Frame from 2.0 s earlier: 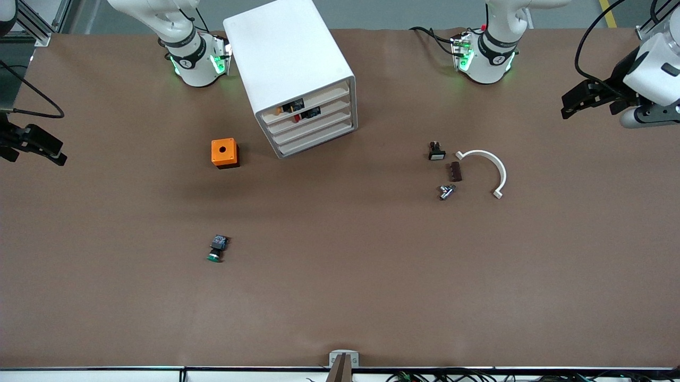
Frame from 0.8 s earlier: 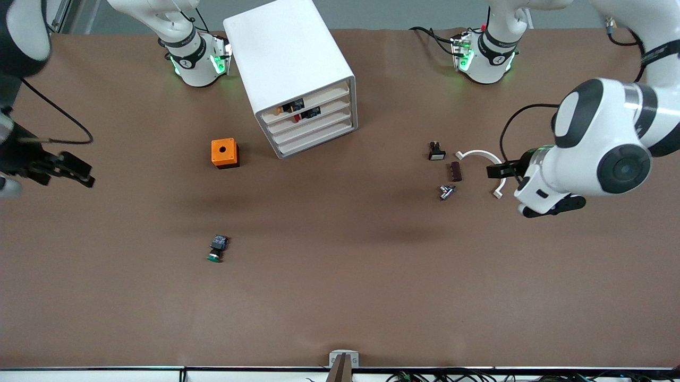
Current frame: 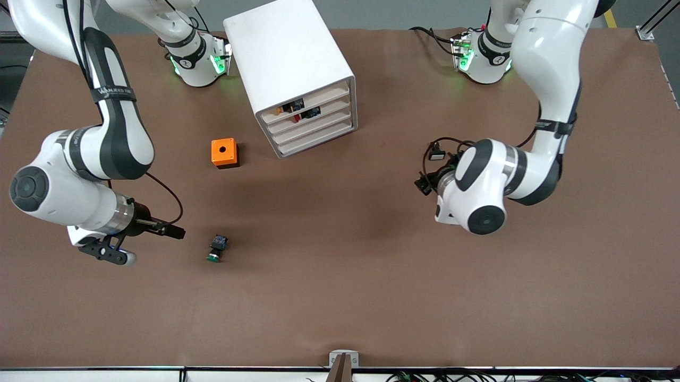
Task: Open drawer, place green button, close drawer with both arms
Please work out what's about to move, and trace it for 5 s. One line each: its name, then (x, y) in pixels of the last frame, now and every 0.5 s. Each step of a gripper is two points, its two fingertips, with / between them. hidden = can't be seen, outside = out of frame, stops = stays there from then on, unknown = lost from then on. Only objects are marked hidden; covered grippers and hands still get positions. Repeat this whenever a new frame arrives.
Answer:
green push button: (218, 248) (218, 248) (218, 248) (218, 248) (216, 249) (213, 244) (209, 237) (229, 217) (273, 188) (299, 168) (312, 156)
white drawer: (299, 99) (299, 99) (299, 99) (299, 99) (299, 99) (303, 109) (309, 120) (311, 126) stops
robot's left gripper: (420, 173)/(445, 155) (372, 162)/(388, 141) (352, 157)/(357, 136) (341, 140)/(339, 124) (331, 127)/(328, 115) (330, 122)/(329, 119) (344, 148)/(344, 145) (350, 162)/(351, 151) (378, 191)/(380, 166) (423, 198)/(431, 167) (437, 186)/(459, 161)
robot's right gripper: (154, 225)/(182, 234) (172, 237)/(197, 247) (199, 238)/(223, 247) (203, 236)/(227, 245) (212, 238)/(225, 242) (211, 241)/(222, 245) (207, 227)/(218, 232) (232, 202)/(242, 211) (283, 169)/(291, 180) (306, 154)/(312, 165) (320, 145)/(324, 156)

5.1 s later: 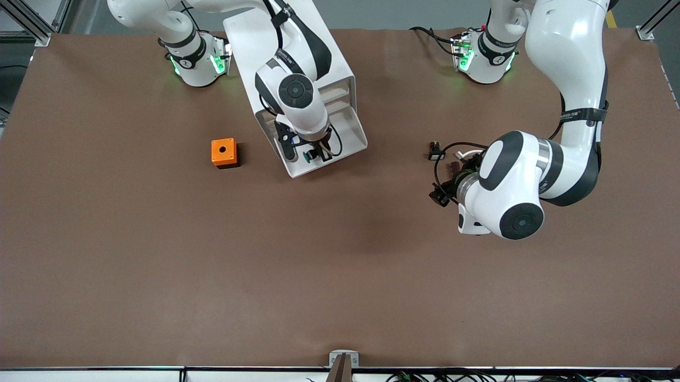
green push button: (316, 153) (317, 157) (318, 155) (318, 155) (318, 155) (315, 152) (310, 140) (304, 128) stops
white drawer: (311, 126) (311, 126) (311, 126) (311, 126) (311, 126) (310, 122) (304, 110) (299, 99) stops
robot's left gripper: (436, 185)/(461, 162) (430, 184)/(460, 172) (382, 193)/(412, 186) (341, 191)/(369, 187) (333, 180)/(360, 175) (323, 165)/(349, 158) (318, 152)/(343, 143) (310, 139)/(335, 131) (311, 146)/(336, 137) (358, 180)/(386, 165) (456, 173)/(492, 157)
robot's right gripper: (322, 142)/(326, 154) (316, 139)/(325, 165) (249, 181)/(265, 207) (137, 199)/(163, 217) (50, 183)/(91, 186) (48, 154)/(94, 155) (38, 154)/(84, 155) (29, 153)/(74, 155) stops

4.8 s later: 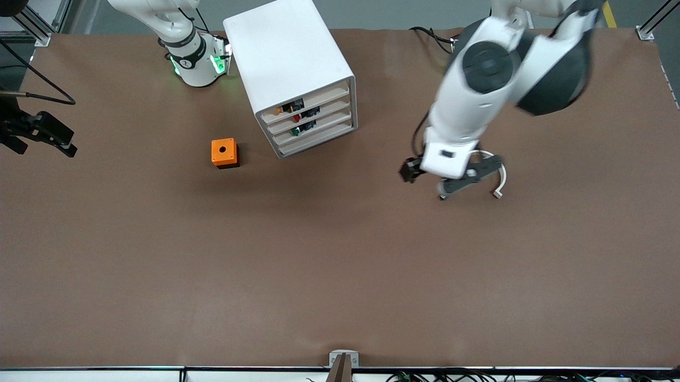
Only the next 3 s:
robot's left gripper: (410, 180)/(443, 163) (520, 147)/(560, 136) (562, 130)/(606, 123) (579, 127)/(624, 122) (578, 127)/(623, 122) (578, 123)/(622, 120) (578, 117)/(623, 113)

